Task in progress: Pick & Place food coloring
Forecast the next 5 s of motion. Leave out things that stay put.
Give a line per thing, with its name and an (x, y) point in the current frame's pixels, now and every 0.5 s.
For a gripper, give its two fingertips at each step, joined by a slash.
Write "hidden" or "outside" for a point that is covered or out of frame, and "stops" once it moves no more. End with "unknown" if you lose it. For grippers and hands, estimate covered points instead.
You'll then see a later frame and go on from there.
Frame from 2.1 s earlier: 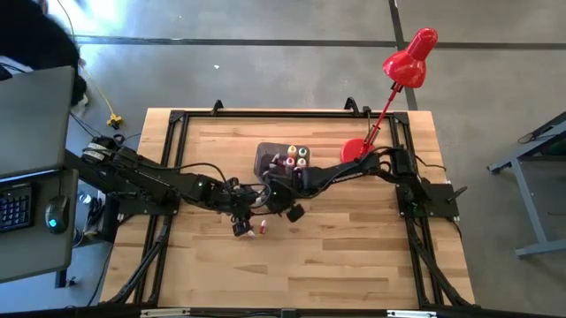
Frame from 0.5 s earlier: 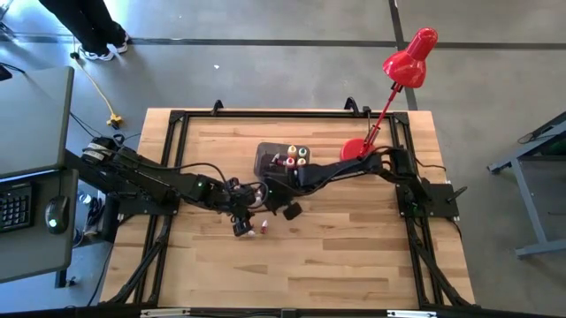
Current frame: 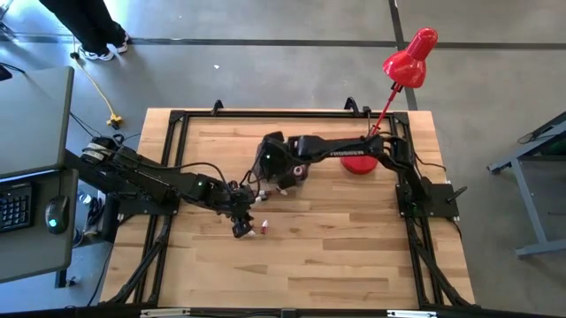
robot's left gripper: (251, 211)/(253, 221) (251, 209)/(254, 219) (252, 209)/(254, 219) (251, 209)/(254, 219) (237, 223)/(241, 233) (230, 211)/(234, 222) stops
robot's right gripper: (272, 165)/(271, 161) (277, 164)/(276, 160) (275, 166)/(273, 159) (273, 172)/(270, 165) (274, 191)/(270, 184) (276, 223)/(272, 216) (266, 237)/(260, 231) (267, 232)/(261, 226) (269, 232)/(263, 228) (268, 228)/(265, 225) (267, 197)/(264, 193)

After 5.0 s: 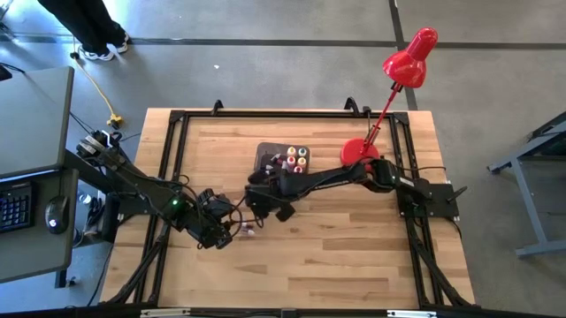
robot's left gripper: (232, 213)/(236, 223) (232, 213)/(236, 223) (232, 214)/(236, 224) (232, 213)/(236, 223) (232, 213)/(236, 223) (232, 213)/(236, 223) (232, 212)/(237, 222) (232, 213)/(237, 223) (232, 213)/(237, 223) (238, 211)/(243, 221) (242, 234)/(246, 244)
robot's right gripper: (267, 197)/(264, 193) (267, 166)/(265, 161) (267, 154)/(266, 149) (265, 152)/(265, 147) (265, 155)/(266, 150) (269, 161)/(269, 156) (267, 165)/(267, 158) (266, 186)/(265, 178) (285, 199)/(286, 191) (284, 197)/(284, 189) (283, 202)/(282, 195)

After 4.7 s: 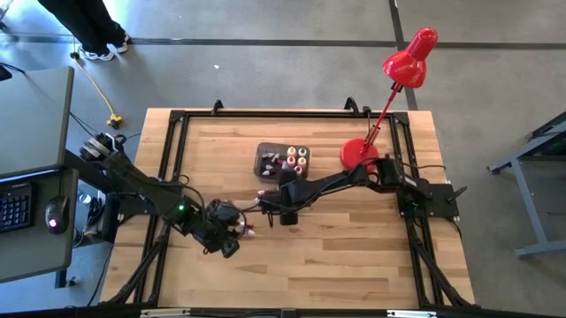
purple food coloring bottle: (248, 232) hidden hidden hidden hidden hidden hidden hidden hidden hidden (271, 158)
robot's left gripper: (240, 224)/(245, 234) (245, 233)/(247, 244) (247, 229)/(247, 240) (250, 231)/(250, 238) (255, 232)/(256, 236) (274, 182)/(275, 186) (268, 162)/(270, 166) (269, 164)/(270, 167) (267, 161)/(271, 169) (258, 169)/(260, 178) (240, 219)/(239, 229)
robot's right gripper: (284, 200)/(284, 192) (284, 202)/(282, 194) (295, 202)/(293, 194) (325, 171)/(326, 163) (334, 186)/(337, 178) (338, 175)/(341, 167) stops

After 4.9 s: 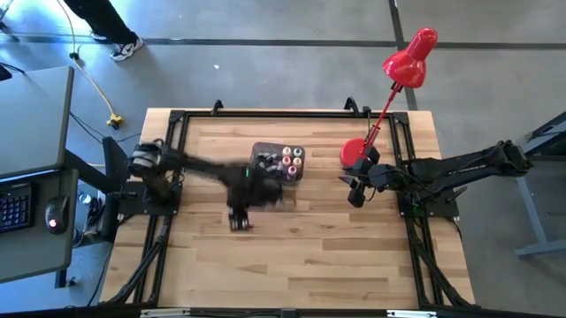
robot's left gripper: (235, 208)/(235, 218) (249, 219)/(249, 229) (250, 218)/(250, 228) (251, 222)/(251, 225) (250, 225)/(250, 227) (249, 223)/(250, 231) (250, 223)/(250, 228) (265, 185)/(265, 190) (265, 160)/(266, 164) (266, 162)/(267, 169) (262, 164)/(264, 174)

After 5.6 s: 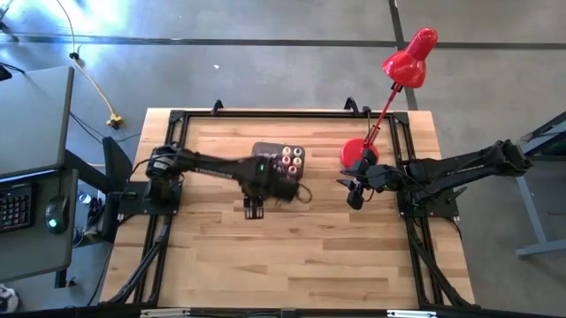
robot's left gripper: (251, 186)/(252, 197) (258, 193)/(260, 203) (256, 193)/(258, 202) (258, 199)/(259, 202) (258, 203)/(258, 205) (259, 190)/(260, 193) (263, 166)/(263, 168) (266, 164)/(267, 167) (268, 166)/(269, 172) (265, 174)/(265, 180) (269, 192)/(269, 199)

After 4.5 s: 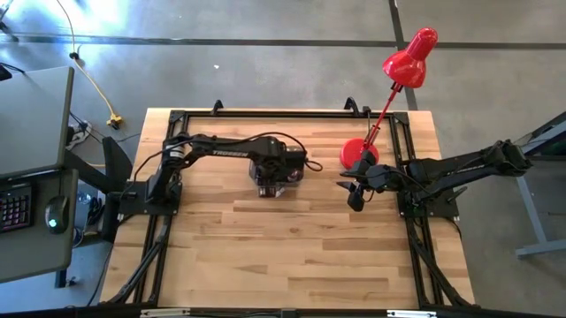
robot's left gripper: (265, 174)/(265, 180) (269, 192)/(269, 199) (248, 196)/(248, 202) (260, 190)/(261, 194) (269, 193)/(270, 196) (273, 192)/(274, 200) (275, 187)/(277, 197) (272, 188)/(274, 197) (275, 192)/(276, 201) (273, 197)/(274, 200) (275, 177)/(275, 180)

